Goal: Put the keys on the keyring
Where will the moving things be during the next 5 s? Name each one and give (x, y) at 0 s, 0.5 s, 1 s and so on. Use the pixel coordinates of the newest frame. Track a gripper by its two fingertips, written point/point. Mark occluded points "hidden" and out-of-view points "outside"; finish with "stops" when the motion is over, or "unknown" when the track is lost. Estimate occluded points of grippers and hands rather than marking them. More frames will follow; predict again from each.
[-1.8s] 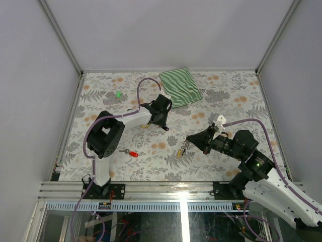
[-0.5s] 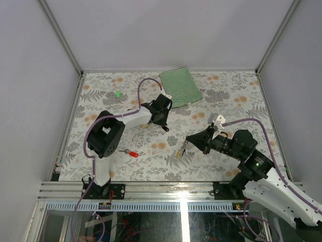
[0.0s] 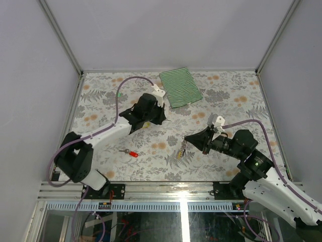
keyring with yellow-tagged key: (183, 147) (175, 147) (172, 143) (171, 141) (169, 143) (167, 146) (166, 144) (166, 141) stops
black-tagged key: (164, 119) (162, 118) (163, 122) (163, 126) (162, 128) (159, 130) (160, 132) (161, 133) stops
robot's left gripper: (165, 117)/(165, 117) (165, 112)/(165, 112) (163, 116)/(163, 116) (164, 125)/(164, 125) (163, 123)/(163, 123) (158, 126)/(158, 126) (159, 128)/(159, 128) stops
robot's right gripper: (185, 138)/(185, 138) (176, 138)/(176, 138) (174, 134)/(174, 134) (175, 132)/(175, 132) (171, 130)/(171, 130) (168, 132)/(168, 132) (167, 130)/(167, 130) (166, 130)/(166, 130) (165, 129)/(165, 129) stops

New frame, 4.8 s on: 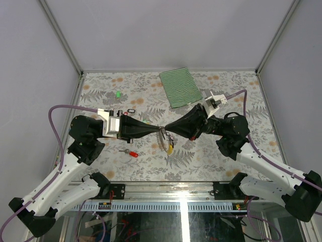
keyring with yellow-tagged key: (166, 140) (167, 140) (168, 139) (169, 135) (170, 134) (171, 134) (172, 134) (173, 135) (173, 135) (172, 135) (167, 139)
black-tagged key: (163, 134) (163, 134) (163, 135) (165, 134) (167, 132) (169, 132) (171, 132) (171, 133) (171, 132) (170, 132) (163, 135)
robot's left gripper: (160, 129)/(160, 129) (161, 130)/(161, 130) (161, 130)/(161, 130) (163, 128)/(163, 131) (161, 119)/(161, 124) (167, 116)/(167, 121) (170, 116)/(170, 121) (171, 117)/(172, 122) (172, 120)/(172, 121) (171, 123)/(171, 123) (166, 131)/(166, 131)
robot's right gripper: (166, 126)/(166, 126) (167, 127)/(167, 127) (168, 125)/(168, 125) (170, 120)/(170, 120) (172, 122)/(172, 122) (172, 122)/(172, 122) (173, 121)/(173, 121) (173, 121)/(173, 121) (173, 121)/(173, 121) (179, 129)/(181, 119) (174, 135)/(175, 125)

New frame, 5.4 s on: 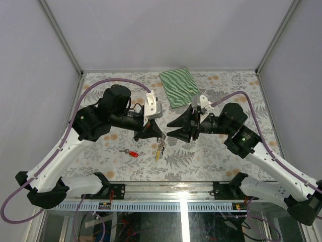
keyring with yellow-tagged key: (161, 145) (160, 144) (161, 145) (161, 144) (166, 144) (168, 144) (167, 143) (169, 142) (170, 140) (170, 137) (169, 136)
black-tagged key: (159, 139) (158, 139) (158, 140) (158, 140) (163, 138) (164, 139) (164, 138) (165, 136) (166, 134) (167, 133) (169, 138)
robot's left gripper: (163, 135)/(163, 135) (163, 135)/(163, 135) (163, 135)/(163, 135) (162, 135)/(162, 135) (159, 134)/(159, 140) (161, 129)/(161, 135) (163, 129)/(163, 135) (164, 132)/(164, 132) (165, 131)/(165, 131) (165, 128)/(166, 130) (163, 121)/(163, 125)
robot's right gripper: (167, 134)/(167, 126) (165, 137)/(164, 132) (163, 136)/(163, 133) (162, 136)/(162, 136) (167, 134)/(167, 134) (167, 133)/(167, 133) (167, 132)/(167, 132) (168, 131)/(168, 131) (169, 128)/(169, 128) (170, 124)/(170, 124) (172, 125)/(172, 125)

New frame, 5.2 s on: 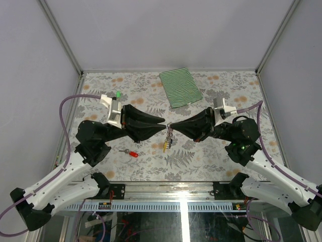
keyring with yellow-tagged key: (169, 136) (171, 136) (172, 136) (171, 136) (167, 140) (164, 143) (164, 143) (165, 144) (166, 143) (167, 141) (171, 144)
black-tagged key: (170, 140) (172, 140) (173, 140) (172, 137) (165, 136) (161, 138) (160, 138) (161, 138) (163, 139) (166, 139) (170, 139)
robot's left gripper: (166, 120)/(166, 125) (169, 121)/(170, 126) (172, 126)/(172, 126) (170, 123)/(170, 123) (166, 131)/(166, 131) (163, 134)/(163, 134) (163, 134)/(163, 134) (163, 134)/(163, 134) (162, 132)/(163, 134) (161, 131)/(162, 136) (160, 131)/(161, 137)
robot's right gripper: (171, 125)/(171, 125) (172, 125)/(172, 125) (172, 125)/(172, 125) (178, 130)/(179, 124) (174, 132)/(175, 125) (168, 134)/(168, 127) (165, 136)/(165, 132) (163, 134)/(163, 133) (164, 133)/(164, 133) (168, 131)/(168, 131) (171, 132)/(171, 132)

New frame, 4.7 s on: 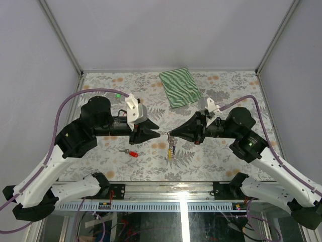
keyring with yellow-tagged key: (171, 144) (172, 145) (171, 144) (171, 142) (171, 141) (171, 139) (173, 136) (174, 135) (176, 137) (177, 140) (177, 142)
black-tagged key: (170, 139) (170, 140) (169, 139) (169, 138) (169, 138) (169, 136) (171, 135) (174, 134) (176, 136) (179, 138) (179, 142)
robot's left gripper: (160, 130)/(161, 135) (162, 130)/(163, 137) (166, 131)/(166, 137) (168, 136)/(168, 136) (168, 135)/(168, 135) (169, 132)/(169, 132) (170, 129)/(170, 129) (173, 128)/(173, 128) (170, 128)/(171, 133) (171, 124)/(172, 130) (173, 127)/(173, 134)
robot's right gripper: (170, 132)/(170, 132) (171, 133)/(171, 133) (171, 134)/(171, 134) (171, 134)/(171, 134) (172, 132)/(172, 132) (173, 126)/(173, 126) (175, 121)/(175, 121) (176, 117)/(176, 117) (177, 115)/(177, 115) (177, 124)/(177, 124) (176, 128)/(176, 128)

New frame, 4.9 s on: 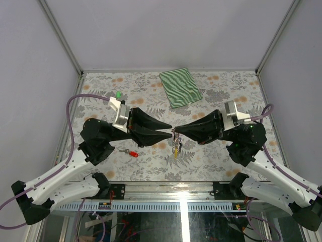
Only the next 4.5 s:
keyring with yellow-tagged key: (177, 142) (177, 141) (177, 142) (176, 140) (176, 139) (174, 145) (169, 155) stops
black-tagged key: (179, 142) (179, 141) (179, 142) (178, 141) (178, 140) (177, 144) (172, 153) (172, 155) stops
robot's left gripper: (173, 127)/(173, 134) (175, 130)/(175, 134) (176, 130)/(176, 134) (176, 132)/(176, 132) (175, 127)/(175, 127) (172, 137)/(172, 137) (168, 143)/(168, 143) stops
robot's right gripper: (176, 128)/(176, 128) (176, 128)/(176, 128) (175, 128)/(175, 128) (175, 128)/(175, 128) (180, 129)/(181, 122) (179, 136)/(182, 127) (173, 145)/(173, 137) (170, 146)/(170, 141) (169, 144)/(169, 141) (170, 142)/(170, 142)

